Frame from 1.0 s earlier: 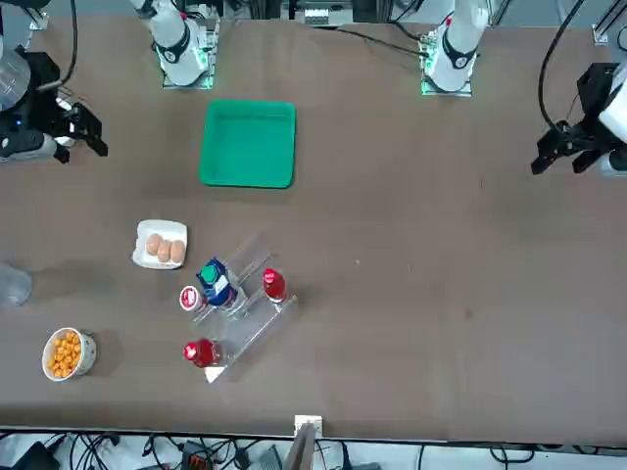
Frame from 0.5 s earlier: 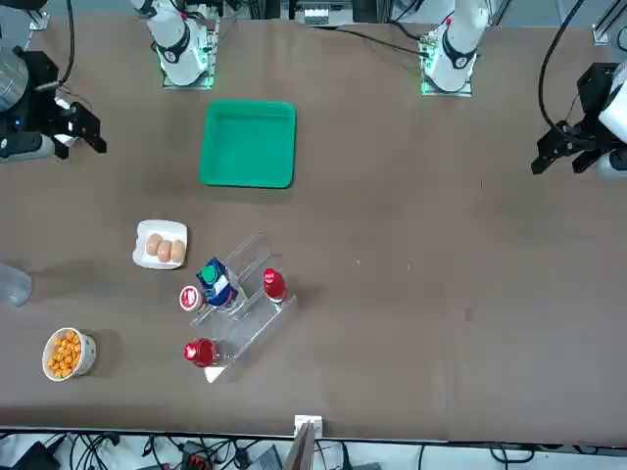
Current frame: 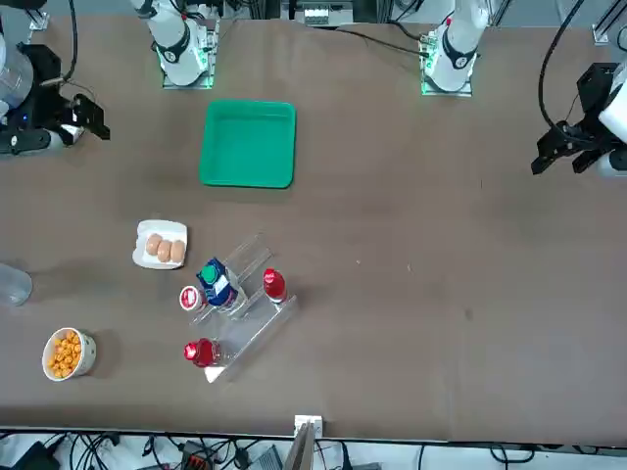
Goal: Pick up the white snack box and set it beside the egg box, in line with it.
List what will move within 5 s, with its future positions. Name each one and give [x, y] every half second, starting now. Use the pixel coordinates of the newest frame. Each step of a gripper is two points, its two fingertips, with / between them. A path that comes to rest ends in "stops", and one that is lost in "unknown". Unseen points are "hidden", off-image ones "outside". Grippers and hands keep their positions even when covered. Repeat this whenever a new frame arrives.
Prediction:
white snack box: [61, 121] [61, 121] [61, 121] [61, 121] [61, 121] [61, 121] [60, 120] [61, 121] [46, 131] [46, 182] [72, 229]
left gripper: [108, 138]/[71, 144] [81, 136]/[51, 133] [54, 134]/[31, 123] [62, 140]/[46, 124] [77, 138]/[62, 123] [81, 140]/[66, 124] [79, 138]/[67, 125] [79, 137]/[67, 125] [61, 138]/[48, 130] [68, 187]/[53, 187] [97, 228]/[82, 229]

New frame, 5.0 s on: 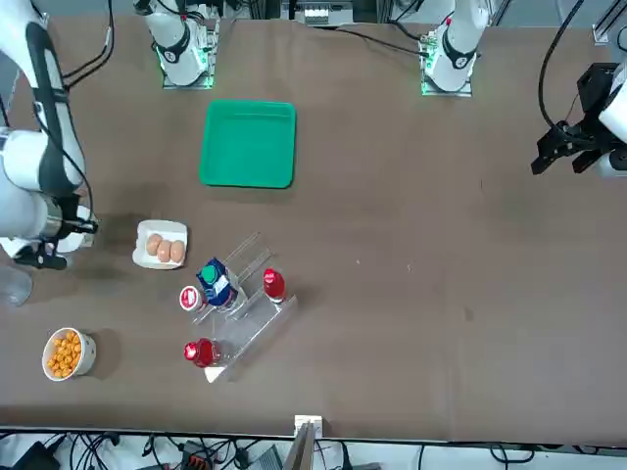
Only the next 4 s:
white snack box: [72, 229] [82, 237] [88, 240] [92, 239] stops
left gripper: [97, 228]/[82, 229] [106, 236]/[91, 236] [111, 239]/[96, 239] [116, 238]/[100, 239] [116, 239]/[97, 240] [104, 229]/[81, 229] [81, 178]/[46, 179] [84, 152]/[44, 154] [92, 139]/[51, 142]

